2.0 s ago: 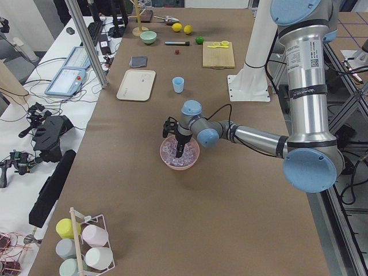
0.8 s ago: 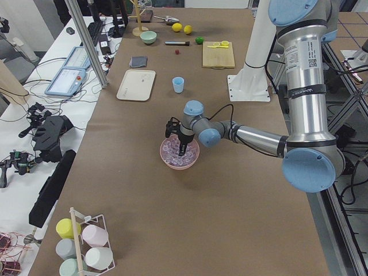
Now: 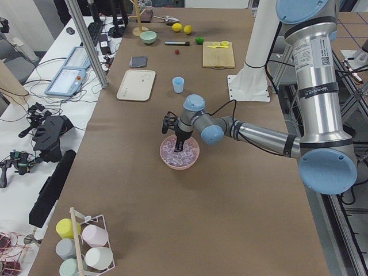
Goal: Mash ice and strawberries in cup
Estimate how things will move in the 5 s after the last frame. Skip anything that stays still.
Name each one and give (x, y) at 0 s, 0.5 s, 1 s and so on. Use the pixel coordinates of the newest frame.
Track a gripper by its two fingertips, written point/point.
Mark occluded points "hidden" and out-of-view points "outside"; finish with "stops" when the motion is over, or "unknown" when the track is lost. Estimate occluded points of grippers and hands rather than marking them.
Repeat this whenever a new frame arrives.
clear ice cube: (177, 151) (161, 116) (166, 101) (174, 87) (179, 80) hidden hidden hidden hidden hidden hidden
robot's left gripper: (176, 151)/(177, 147) (161, 120)/(161, 115) (164, 87)/(164, 82) (177, 80)/(177, 76) (179, 81)/(179, 77) (180, 81)/(179, 70) (173, 86)/(173, 75) (165, 103)/(166, 92) (163, 107)/(165, 95) stops
robot's right gripper: (177, 4)/(177, 1) (177, 5)/(177, 1) (177, 5)/(177, 1) (177, 5)/(177, 1) (177, 5)/(177, 1) (176, 4)/(176, 1) (168, 12)/(168, 8) (169, 32)/(168, 27) (172, 46)/(170, 41) (174, 51)/(172, 46) (177, 54)/(175, 49)

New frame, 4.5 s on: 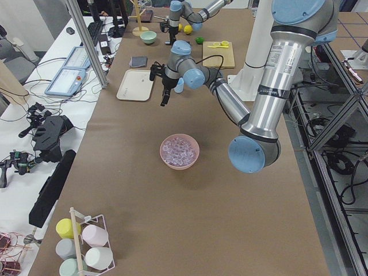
robot's left gripper: (162, 106)/(164, 94) (162, 105)/(164, 93) (162, 105)/(163, 93) (162, 105)/(163, 93) (162, 107)/(163, 94) (161, 117)/(161, 105) (163, 127)/(161, 113) (165, 129)/(163, 115) (164, 128)/(162, 114) stops
robot's right gripper: (174, 51)/(172, 46) (177, 54)/(175, 49) (178, 54)/(176, 50) (178, 53)/(177, 51) (173, 49)/(172, 47) (168, 57)/(167, 55) (173, 67)/(171, 66) (179, 76)/(177, 75) (181, 79)/(179, 77) (182, 80)/(180, 78) (179, 76)/(176, 71)

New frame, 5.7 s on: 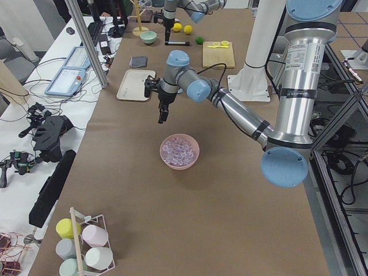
metal muddler with black tip: (177, 43) (177, 43) (177, 43) (177, 43) (177, 43) (177, 43) (171, 41) (164, 39) (164, 42) (164, 46) (164, 50)
robot's left gripper: (160, 123)/(160, 109) (158, 124)/(160, 111) (156, 124)/(158, 110) (155, 123)/(158, 110) (154, 122)/(157, 109) (154, 121)/(157, 108) (153, 120)/(156, 107) (153, 122)/(156, 109) (144, 139)/(144, 125) (142, 164)/(138, 148) (146, 183)/(138, 166)
robot's right gripper: (167, 47)/(168, 41) (172, 38)/(172, 32) (171, 43)/(171, 38) (169, 46)/(169, 40) (169, 47)/(170, 41) (170, 47)/(170, 43) (168, 46)/(168, 44) (157, 42)/(157, 40) (147, 38)/(147, 36) (150, 39)/(148, 38) (158, 45)/(155, 45)

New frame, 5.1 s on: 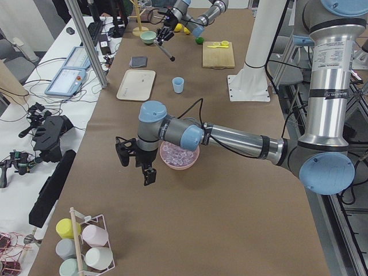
metal muddler with black tip: (164, 51) (169, 57) (172, 63) (172, 65) (172, 66) (173, 69) (174, 72) (173, 66) (174, 67) (176, 70) (177, 72)
robot's left gripper: (146, 184)/(139, 168) (153, 192)/(144, 175) (155, 194)/(146, 177) (158, 197)/(149, 180) (159, 198)/(150, 181) stops
robot's right gripper: (159, 46)/(157, 46) (168, 49)/(165, 48) (169, 55)/(166, 55) (169, 55)/(166, 55) (168, 58)/(165, 57) (170, 62)/(167, 61) (172, 67)/(169, 66) (170, 59)/(167, 58) (169, 54)/(166, 53) (172, 61)/(169, 60) (175, 66)/(172, 65)

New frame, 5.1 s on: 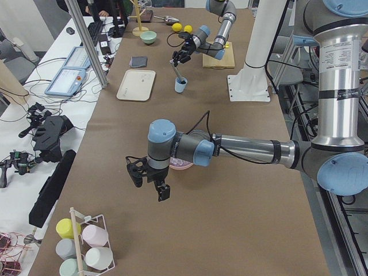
metal muddler with black tip: (178, 72) (172, 68) (166, 63) (156, 52) (154, 41) (157, 34) (165, 36) (170, 38) (172, 41) (174, 43) (174, 44)
robot's left gripper: (160, 200)/(151, 183) (160, 199)/(150, 182) (159, 199)/(150, 182) (158, 194)/(148, 177) (150, 182)/(144, 163) (151, 177)/(148, 158) (156, 181)/(155, 161) (154, 180)/(154, 161) stops
robot's right gripper: (175, 67)/(172, 66) (173, 66)/(171, 65) (164, 56)/(161, 54) (152, 44)/(149, 43) (143, 37)/(142, 35) (149, 29)/(149, 28) (157, 34)/(158, 32) (163, 41)/(163, 39) (167, 44)/(167, 42) (167, 46)/(167, 44) (166, 48)/(166, 44)

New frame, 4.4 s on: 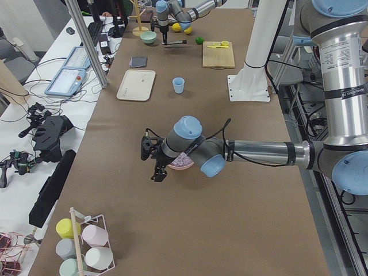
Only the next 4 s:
robot's left gripper: (153, 179)/(153, 160) (153, 178)/(153, 159) (153, 178)/(153, 159) (152, 176)/(153, 157) (157, 177)/(159, 158) (156, 180)/(158, 161) (151, 181)/(154, 162) (148, 184)/(153, 165) (151, 187)/(157, 167)
robot's right gripper: (167, 46)/(167, 44) (167, 47)/(166, 45) (163, 45)/(163, 39) (160, 31)/(160, 26) (173, 16)/(173, 11) (185, 7)/(185, 2) stops

